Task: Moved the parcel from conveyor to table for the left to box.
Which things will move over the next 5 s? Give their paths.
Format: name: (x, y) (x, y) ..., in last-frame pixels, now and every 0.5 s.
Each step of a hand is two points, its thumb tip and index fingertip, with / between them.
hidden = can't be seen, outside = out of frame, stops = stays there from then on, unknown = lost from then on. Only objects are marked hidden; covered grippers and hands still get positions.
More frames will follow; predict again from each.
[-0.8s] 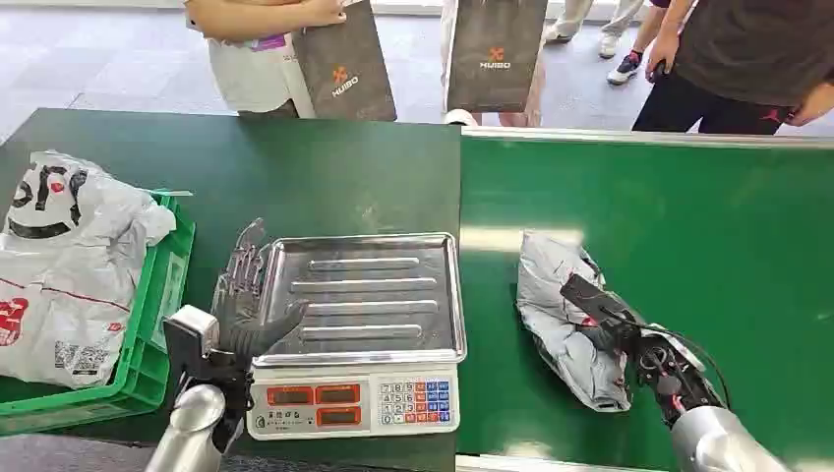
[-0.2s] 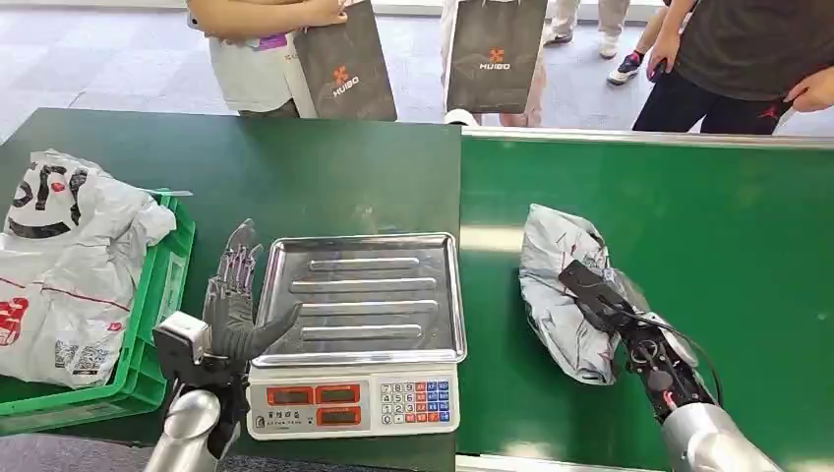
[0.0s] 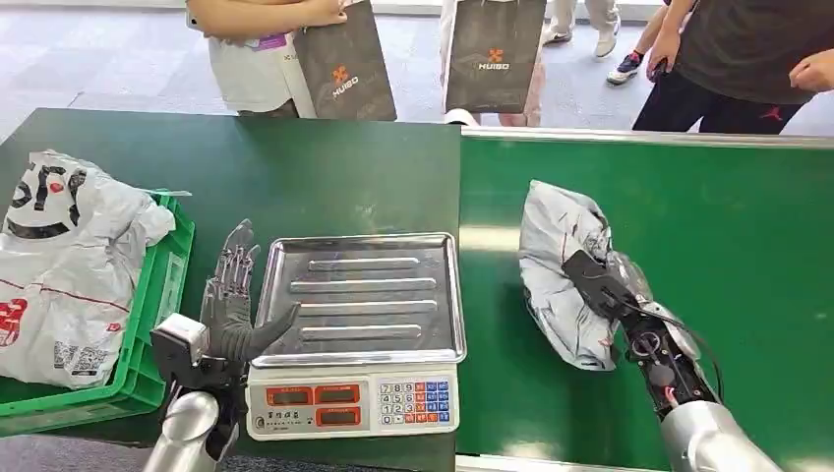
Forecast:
crumpled grey parcel with red print: (571, 274) (543, 218) (477, 217) (415, 269) (399, 295) (399, 299) (399, 302) (400, 304) stops
left robot hand: (297, 304)/(248, 220) (272, 288)/(216, 212) (267, 272)/(208, 198) (280, 266)/(222, 190) (288, 266)/(231, 190) (291, 267)/(235, 190) (293, 267)/(238, 191) (295, 267)/(239, 191) (296, 267)/(238, 191) (296, 271)/(240, 196) (356, 296)/(317, 209)
right robot hand: (582, 279)/(602, 239) (562, 236)/(574, 191) (507, 229)/(504, 187) (448, 266)/(429, 230) (425, 285)/(405, 241) (419, 284)/(405, 223) (413, 283)/(404, 205) (421, 282)/(430, 193) (439, 280)/(472, 186) (476, 278)/(526, 192) (526, 280)/(592, 214)
left bystander's hand: (339, 4)/(347, 16) (340, 5)/(348, 18) (340, 5)/(348, 20) (339, 5)/(346, 20) (338, 5)/(346, 20) (340, 6)/(347, 20) (341, 6)/(349, 21) (343, 7)/(350, 21) (344, 8)/(352, 22) (344, 8)/(352, 22) (353, 0)/(364, 7)
right bystander's free hand: (790, 73)/(795, 85) (779, 41)/(783, 50) (781, 25)/(781, 36) (777, 57)/(775, 71) (774, 86)/(773, 101) (777, 96)/(777, 110) (780, 107)/(781, 120) stops

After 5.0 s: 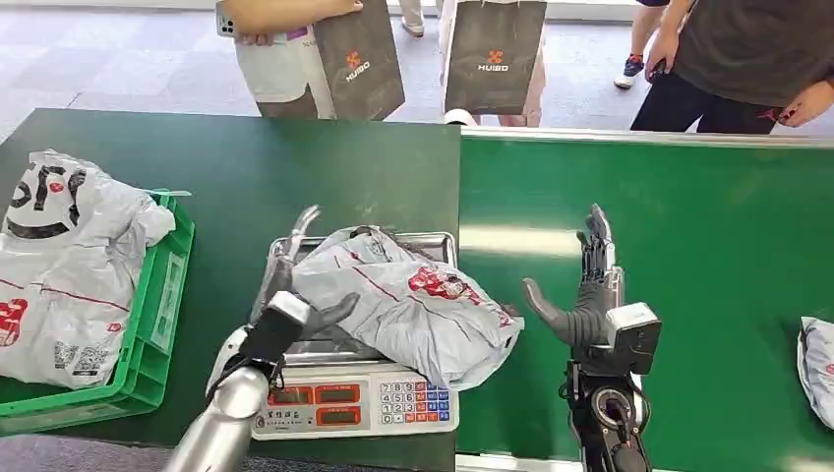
crumpled grey parcel with red print: (405, 306) (408, 306) (408, 305) (412, 306) (406, 305) (394, 295) (335, 256) (269, 229) (195, 237) (122, 246) (95, 259)
flat grey parcel with red print: (818, 369) (814, 372) (809, 374) (804, 377) (800, 377) (795, 377) (790, 378) (785, 379) (780, 379) (775, 379) (770, 379)
left robot hand: (356, 296)/(317, 209) (382, 317)/(397, 252) (386, 313)/(401, 253) (388, 312)/(388, 267) (382, 301)/(377, 263) (365, 283)/(358, 251) (300, 256)/(284, 226) (233, 241)/(206, 215) (158, 258)/(128, 239) (84, 274)/(51, 263) (61, 290)/(27, 280)
right robot hand: (526, 280)/(592, 214) (525, 284)/(588, 216) (526, 284)/(588, 216) (526, 291)/(588, 224) (521, 293)/(579, 226) (517, 295)/(571, 228) (525, 293)/(585, 233) (533, 293)/(601, 237) (538, 297)/(606, 240) (542, 300)/(611, 243) (545, 302)/(614, 245)
left bystander's hand: (353, 0)/(364, 7) (322, 4)/(311, 20) (332, 4)/(323, 18) (335, 7)/(325, 21) (336, 4)/(327, 17) stops

